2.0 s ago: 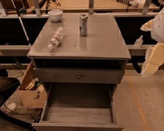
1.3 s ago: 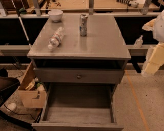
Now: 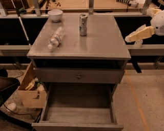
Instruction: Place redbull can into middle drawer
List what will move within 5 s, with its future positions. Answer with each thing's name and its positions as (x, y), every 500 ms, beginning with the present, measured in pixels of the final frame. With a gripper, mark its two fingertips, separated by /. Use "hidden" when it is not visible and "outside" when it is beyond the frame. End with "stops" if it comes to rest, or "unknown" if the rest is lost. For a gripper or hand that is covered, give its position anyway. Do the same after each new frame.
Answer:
robot gripper with yellow fingers: (127, 39)/(148, 11) (122, 36)/(143, 10) (111, 27)/(132, 8) (101, 21)/(119, 6) (92, 21)/(109, 7) (85, 23)/(101, 10) (78, 24)/(93, 12) (78, 21)/(88, 14) (79, 19)/(84, 15) (79, 19)/(83, 15) (79, 17)/(83, 13)

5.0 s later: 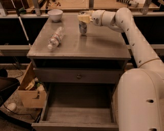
silver and blue Red Bull can: (83, 23) (87, 17) (89, 18) (92, 24) (94, 40) (96, 62) (96, 69) (92, 80) (85, 94) (77, 97) (70, 100)
robot gripper with yellow fingers: (79, 17)/(83, 13) (82, 12)/(87, 6) (84, 14)/(90, 7) (86, 20)/(94, 12) (88, 37)/(95, 28) (91, 60)/(96, 50) (91, 67)/(96, 58) (87, 78)/(92, 69) (81, 94)/(85, 85) (74, 97)/(76, 89) (66, 102)/(68, 93)

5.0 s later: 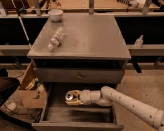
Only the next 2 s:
silver and blue Red Bull can: (70, 100) (67, 105) (66, 107) (66, 107) (66, 108)
robot gripper with yellow fingers: (66, 102)/(68, 93) (63, 106)/(65, 98) (62, 108)/(63, 100) (62, 109)/(63, 101) (62, 110)/(62, 102)

